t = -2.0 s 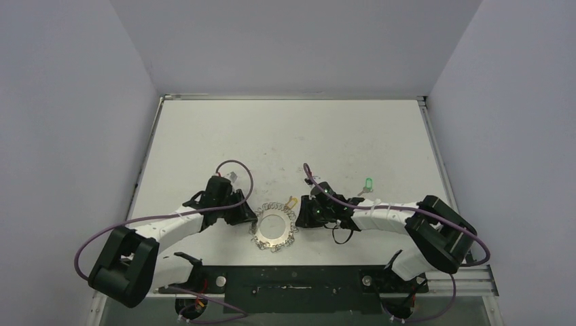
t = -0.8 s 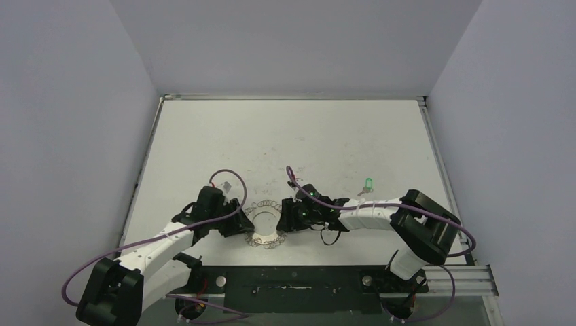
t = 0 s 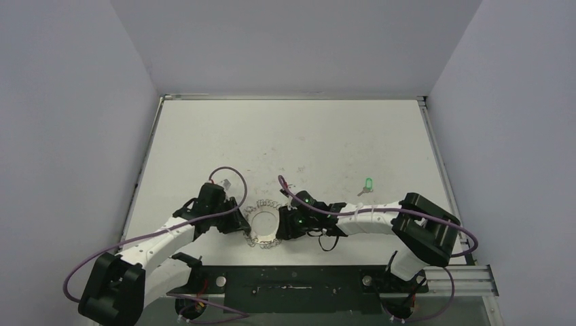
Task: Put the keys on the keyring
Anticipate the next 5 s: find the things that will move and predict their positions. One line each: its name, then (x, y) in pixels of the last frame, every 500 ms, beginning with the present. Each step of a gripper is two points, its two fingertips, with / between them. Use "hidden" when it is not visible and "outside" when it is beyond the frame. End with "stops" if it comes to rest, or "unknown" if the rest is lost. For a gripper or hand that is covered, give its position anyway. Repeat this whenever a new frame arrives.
robot's left gripper: (244, 227)/(248, 225) (238, 207)/(252, 203) (249, 225)/(256, 222) (250, 230)/(255, 227) (250, 223)/(256, 220) (244, 218)/(257, 215) (238, 211)/(258, 205) (244, 224)/(260, 215) (246, 222)/(260, 215) (253, 223)/(260, 219) (253, 226)/(260, 222)
robot's right gripper: (277, 236)/(282, 234) (275, 228)/(291, 221) (272, 226)/(279, 223) (282, 222)/(294, 218) (286, 222)/(298, 219) (279, 228)/(282, 227) (277, 225)/(292, 219) (277, 225)/(287, 221) (269, 225)/(281, 219) (274, 229)/(283, 223) (269, 230)/(277, 223)

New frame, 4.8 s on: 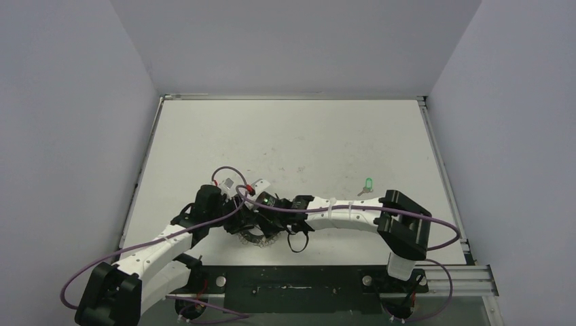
large metal keyring disc with small rings: (258, 224) (260, 225) (261, 226) (260, 224) (272, 227) (280, 229) (279, 229) (280, 232) (282, 234) (284, 237) (286, 236)
robot's left gripper: (253, 225)/(260, 221) (252, 225)/(259, 221) (252, 225)/(259, 221) (251, 217)/(258, 214) (254, 198)/(261, 201) (255, 194)/(263, 204) (271, 211)/(276, 227) (275, 215)/(279, 229) (279, 219)/(280, 227) (283, 222)/(284, 228) (283, 223)/(284, 225)
robot's right gripper: (265, 228)/(275, 221) (276, 230)/(280, 226) (278, 228)/(280, 226) (278, 223)/(280, 221) (276, 212)/(278, 211) (278, 214)/(279, 212) (279, 215)/(280, 213) (281, 221)/(282, 219) (283, 224)/(283, 222) stops

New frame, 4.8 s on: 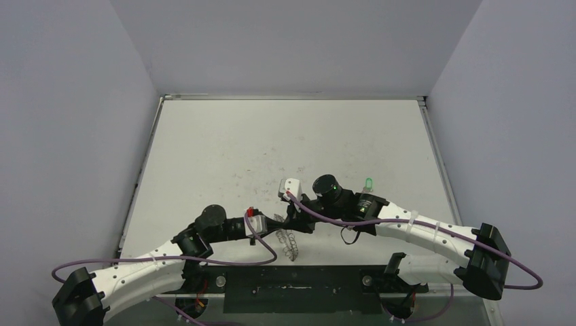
large metal keyring disc with small rings: (286, 238) (287, 234) (286, 233) (284, 232) (284, 232) (288, 228) (292, 227) (296, 232) stops
robot's left gripper: (284, 224)/(284, 226) (281, 219)/(282, 221) (281, 219)/(281, 221) (281, 220)/(281, 222) (280, 220)/(280, 222) (279, 217)/(280, 219) (279, 218)/(280, 220) (278, 214)/(282, 225) (282, 212)/(287, 227) (291, 207)/(295, 216) (291, 209)/(292, 211)
robot's right gripper: (283, 227)/(283, 224) (286, 221)/(293, 204) (289, 222)/(296, 208) (287, 216)/(289, 214) (287, 214)/(289, 212) (288, 211)/(289, 210) (296, 205)/(298, 205) stops

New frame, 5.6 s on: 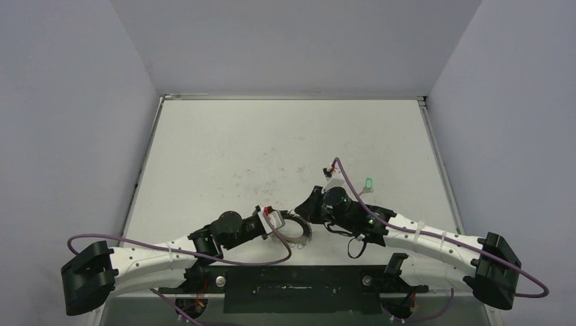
robot's left gripper: (287, 210)/(288, 212) (283, 212)/(284, 214) (281, 213)/(282, 215) (283, 219)/(284, 221) (283, 221)/(284, 223) (283, 222)/(283, 224) (281, 220)/(282, 222) (281, 218)/(282, 220) (283, 217)/(283, 219) (280, 217)/(281, 219) (276, 219)/(276, 221)
robot's right gripper: (297, 209)/(299, 209) (302, 208)/(306, 210) (302, 208)/(315, 209) (283, 216)/(291, 208) (288, 223)/(291, 218) (289, 220)/(290, 219) (290, 217)/(291, 216) (290, 212)/(292, 212) (291, 209)/(292, 209) (291, 209)/(292, 210) (299, 205)/(300, 206)

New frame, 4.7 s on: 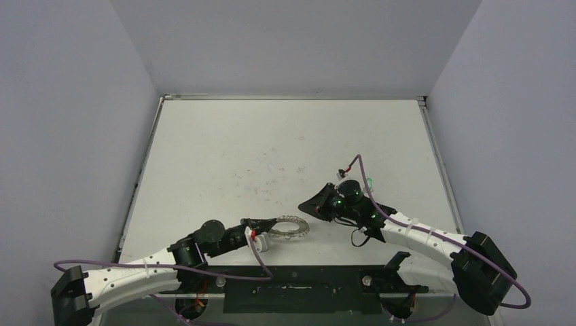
robot's right gripper: (299, 207)/(300, 208) (293, 197)/(303, 198) (288, 236)/(291, 215) (285, 243)/(285, 222) (285, 235)/(286, 220) (282, 235)/(283, 221) (283, 228)/(283, 224) (281, 228)/(282, 224) (282, 228)/(283, 224) (283, 228)/(285, 224) (286, 239)/(294, 213)

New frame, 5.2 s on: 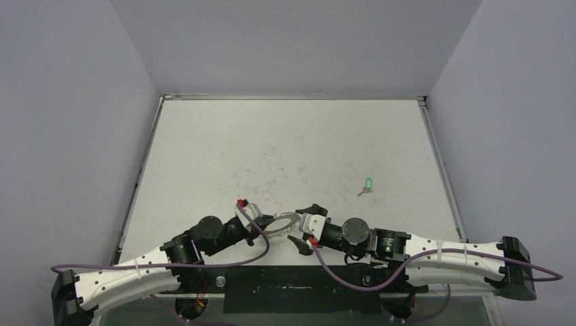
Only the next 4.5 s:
large metal keyring disc with small rings: (281, 225) (280, 234) (281, 239) stops
robot's left gripper: (273, 216)/(274, 218) (276, 222)/(277, 224) (276, 227)/(277, 229) (277, 231)/(278, 233) stops
robot's right gripper: (288, 234)/(295, 211) (285, 221)/(289, 204) (283, 218)/(287, 204) (285, 210)/(291, 198) (287, 211)/(295, 205) (283, 226)/(288, 224) (280, 230)/(283, 229) stops

